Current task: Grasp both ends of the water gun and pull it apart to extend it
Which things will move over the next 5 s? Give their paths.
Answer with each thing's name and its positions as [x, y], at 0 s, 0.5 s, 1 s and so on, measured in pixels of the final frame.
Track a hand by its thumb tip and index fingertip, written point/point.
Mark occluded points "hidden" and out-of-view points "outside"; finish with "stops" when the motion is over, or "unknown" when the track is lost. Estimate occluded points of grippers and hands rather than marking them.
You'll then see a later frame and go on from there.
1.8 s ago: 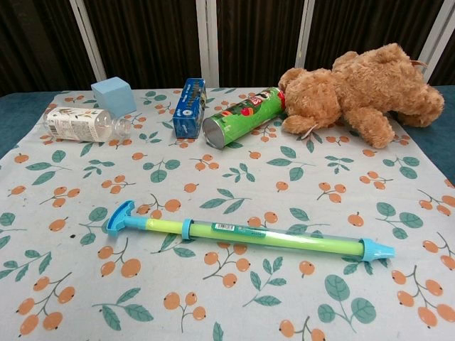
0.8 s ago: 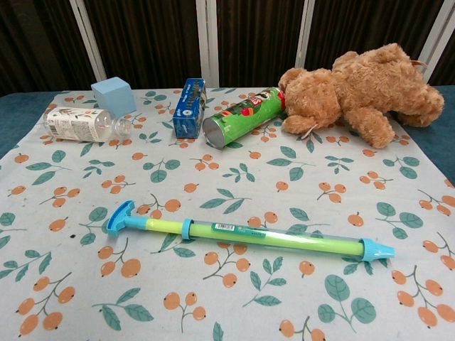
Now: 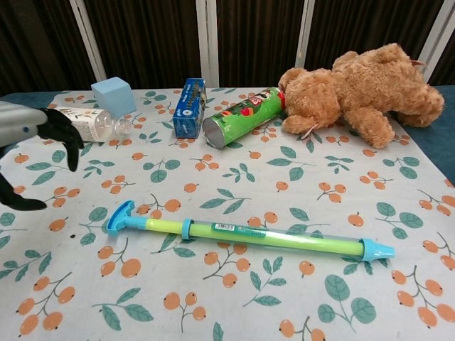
green and blue water gun: [250, 235] [250, 235] [250, 235] [249, 236] [248, 237] [249, 235] [264, 233] [267, 232] stops
left robot hand: [46, 206]/[73, 170] [126, 224]/[144, 197] [132, 230]/[144, 208] [134, 230]/[141, 213] [134, 228]/[137, 215] [134, 223]/[136, 211] [149, 221]/[150, 209] stops
right robot hand: outside outside outside outside outside outside [417, 224]/[381, 159] [386, 240]/[360, 192] [391, 258]/[367, 216] [380, 264]/[357, 224] [369, 262]/[354, 232]

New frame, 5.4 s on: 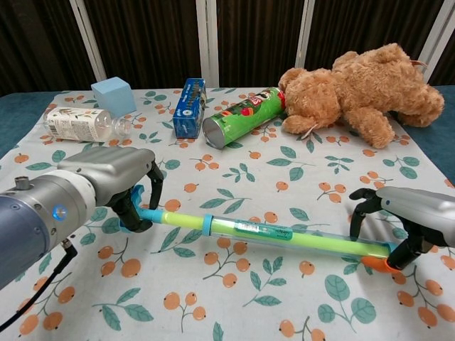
green and blue water gun: [267, 234] [269, 235] [271, 234] [274, 225] [271, 215] [272, 205] [270, 196] [267, 192] [264, 192] [265, 203] [263, 210]
left robot hand: [151, 224]/[153, 211] [153, 224]/[153, 211] [154, 225]/[154, 212] [157, 224]/[155, 210] [150, 221]/[148, 207] [132, 212]/[129, 198] [111, 203]/[108, 190] [89, 199]/[87, 186] [68, 200]/[71, 182] [59, 210]/[81, 172] [55, 214]/[92, 143]
right robot hand: [361, 259]/[353, 240] [363, 259]/[357, 239] [367, 258]/[363, 239] [371, 246]/[367, 227] [376, 229]/[374, 211] [395, 218]/[393, 202] [413, 209]/[414, 194] [429, 204]/[431, 189] [441, 203]/[440, 189] [439, 207]/[435, 186] [441, 200]/[422, 145]

